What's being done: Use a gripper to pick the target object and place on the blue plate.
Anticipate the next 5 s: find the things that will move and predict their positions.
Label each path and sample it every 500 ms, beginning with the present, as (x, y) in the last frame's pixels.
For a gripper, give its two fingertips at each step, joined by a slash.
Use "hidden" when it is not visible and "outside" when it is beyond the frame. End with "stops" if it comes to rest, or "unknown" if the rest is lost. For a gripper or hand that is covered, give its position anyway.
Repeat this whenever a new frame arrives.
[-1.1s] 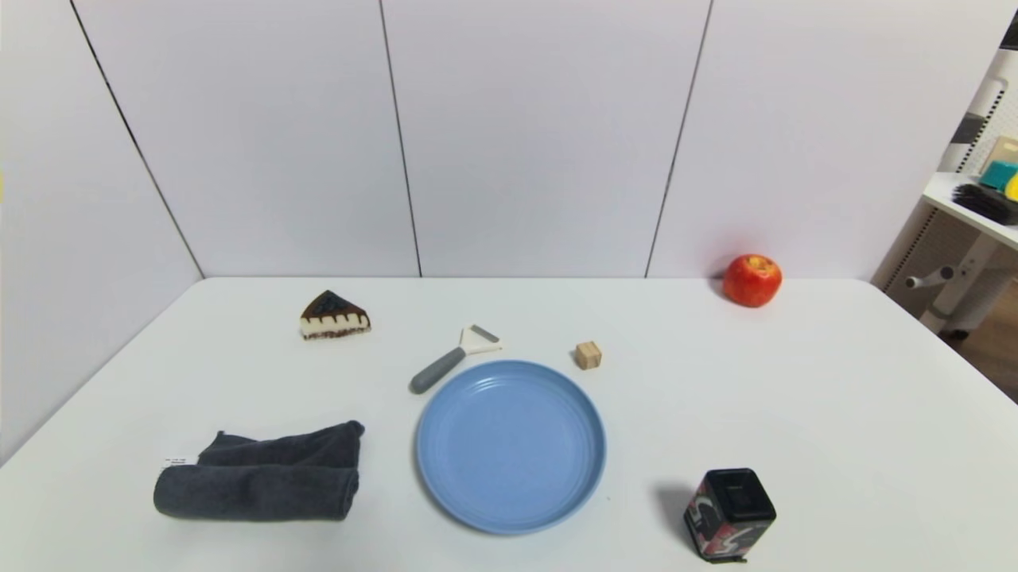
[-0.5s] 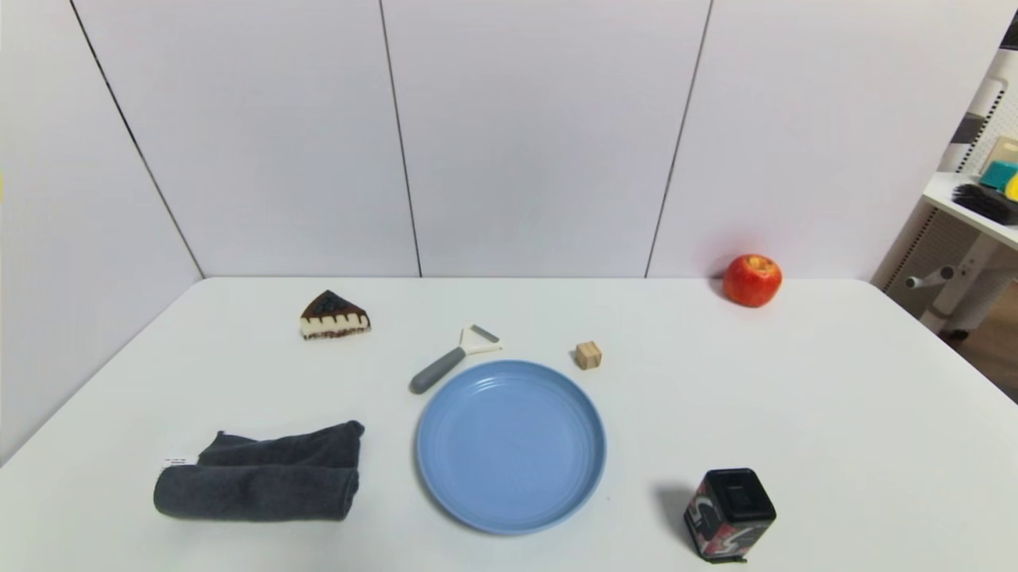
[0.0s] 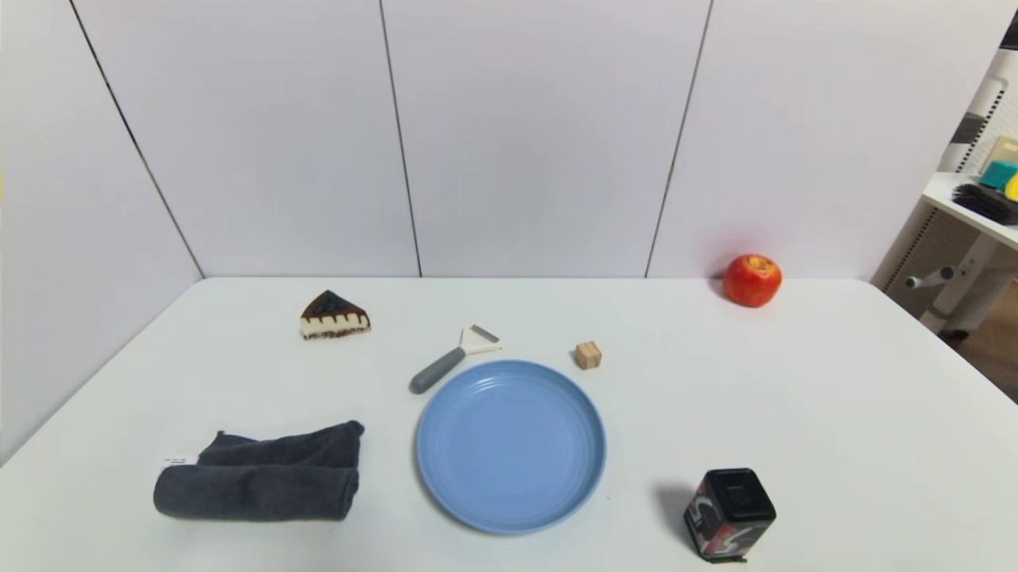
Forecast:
robot's right gripper: outside outside (825, 29)/(868, 31) (592, 207)/(645, 182) (553, 290)/(613, 262) (560, 334)/(618, 303) (557, 349)/(614, 321) (563, 359)/(624, 337) (559, 358)/(619, 338) (560, 358)/(614, 340) (582, 351)/(594, 347)

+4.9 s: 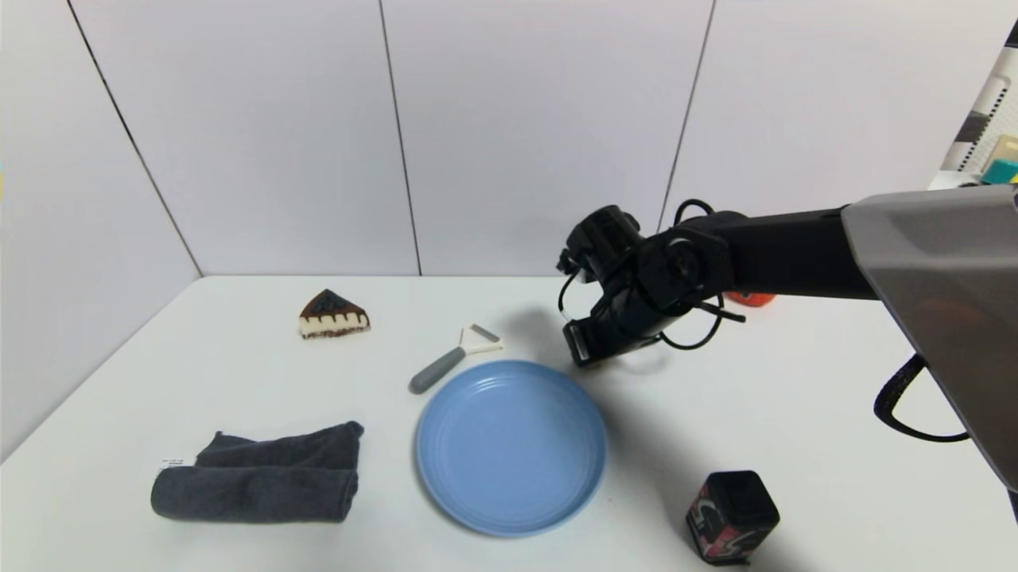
small wooden cube: (590, 353) (592, 340) (569, 323) (557, 413) (537, 446) (516, 475) (512, 481) (509, 488) stops
robot's right gripper: (578, 353)/(597, 346) (583, 336)/(596, 332) (557, 318)/(572, 311) (549, 422)/(564, 410) (523, 435)/(537, 423) (493, 438)/(530, 411) (499, 386)/(561, 344) (745, 330)/(807, 279) (968, 562)/outside outside outside

